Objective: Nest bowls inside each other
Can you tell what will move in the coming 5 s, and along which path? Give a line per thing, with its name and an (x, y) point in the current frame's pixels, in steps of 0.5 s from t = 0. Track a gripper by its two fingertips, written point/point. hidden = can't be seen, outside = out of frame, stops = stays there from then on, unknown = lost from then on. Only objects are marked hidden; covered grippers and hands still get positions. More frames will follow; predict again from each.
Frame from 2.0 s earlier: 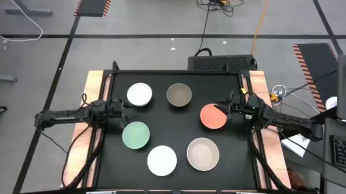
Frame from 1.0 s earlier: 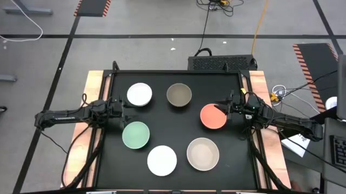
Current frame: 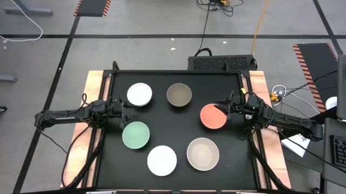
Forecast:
left gripper: (135, 107)/(134, 117) (135, 107)/(134, 117) (135, 107)/(134, 117) (135, 107)/(134, 117) (135, 107)/(134, 117) (135, 107)/(134, 117) (136, 106)/(134, 117) (137, 103)/(135, 113) (136, 101)/(135, 110) (135, 99)/(135, 109) (134, 98)/(134, 107)

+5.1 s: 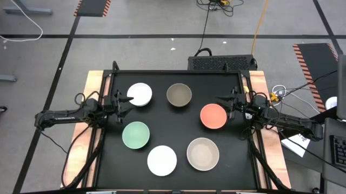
left gripper: (134, 98)/(134, 107) (130, 93)/(131, 103) (129, 90)/(132, 98) (129, 90)/(133, 98) (129, 90)/(133, 98) (130, 91)/(133, 99) stops
right gripper: (217, 97)/(216, 101) (220, 91)/(218, 95) (221, 91)/(219, 95) (221, 93)/(219, 96) (221, 99)/(219, 102) (222, 106)/(219, 108) (223, 110)/(218, 111) (223, 110)/(216, 109) (221, 108)/(213, 106) (225, 108)/(218, 107) (226, 108)/(219, 110)

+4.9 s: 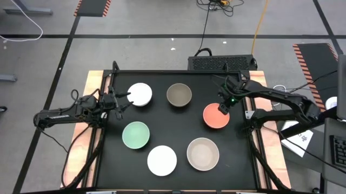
coral bowl: (216, 116) (216, 116) (214, 115) (211, 111) (203, 102) (194, 93) (186, 90) (184, 94) (189, 101) stops
taupe bowl: (179, 95) (179, 95) (179, 95) (179, 95) (179, 95) (179, 95) (179, 95) (180, 96) (187, 102) (186, 105) (187, 106)
right gripper: (226, 108)/(218, 109) (225, 108)/(219, 110) (223, 108)/(219, 110) (220, 105)/(217, 106) (213, 95)/(210, 97) (203, 86)/(201, 88) (194, 82)/(191, 85) (191, 85)/(189, 87) (194, 91)/(192, 94) (191, 93)/(190, 96) (191, 94)/(190, 96)

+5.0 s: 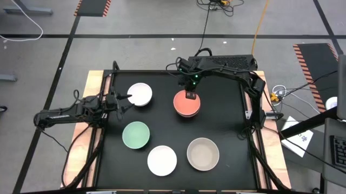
right gripper: (191, 94)/(190, 96) (192, 96)/(191, 99) (192, 96)/(190, 100) (192, 98)/(187, 101) (190, 101)/(182, 100) (188, 103)/(177, 99) (187, 103)/(177, 97) (187, 103)/(178, 97) (195, 101)/(189, 100) (205, 98)/(203, 103) (214, 99)/(213, 106)

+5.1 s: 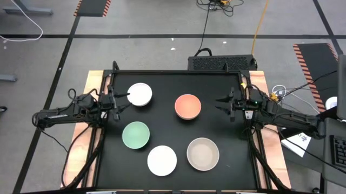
left gripper: (130, 93)/(131, 103) (130, 93)/(131, 103) (130, 93)/(131, 103) (131, 93)/(132, 103) (132, 92)/(134, 102) (135, 88)/(137, 95) (144, 97)/(138, 100) (141, 98)/(137, 103) (139, 99)/(136, 104) stops
right gripper: (215, 100)/(215, 107) (220, 95)/(217, 101) (215, 101)/(214, 107) (214, 110)/(215, 116) (214, 115)/(214, 121) stops

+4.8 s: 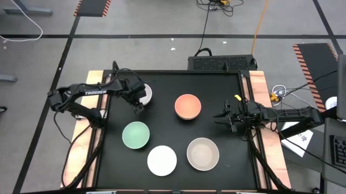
small white bowl: (139, 94) (138, 93) (142, 90) (156, 87) (167, 86) (172, 88) (174, 89) (177, 90) (180, 93) (184, 98) (187, 102)
left gripper: (139, 100)/(137, 106) (137, 100)/(136, 103) (141, 98)/(140, 100) (153, 96)/(153, 98) (165, 98)/(164, 100) (170, 101)/(170, 103) (173, 103)/(172, 104) (175, 104)/(175, 106) (178, 106)/(178, 109) (182, 110)/(182, 112) (185, 113)/(184, 115)

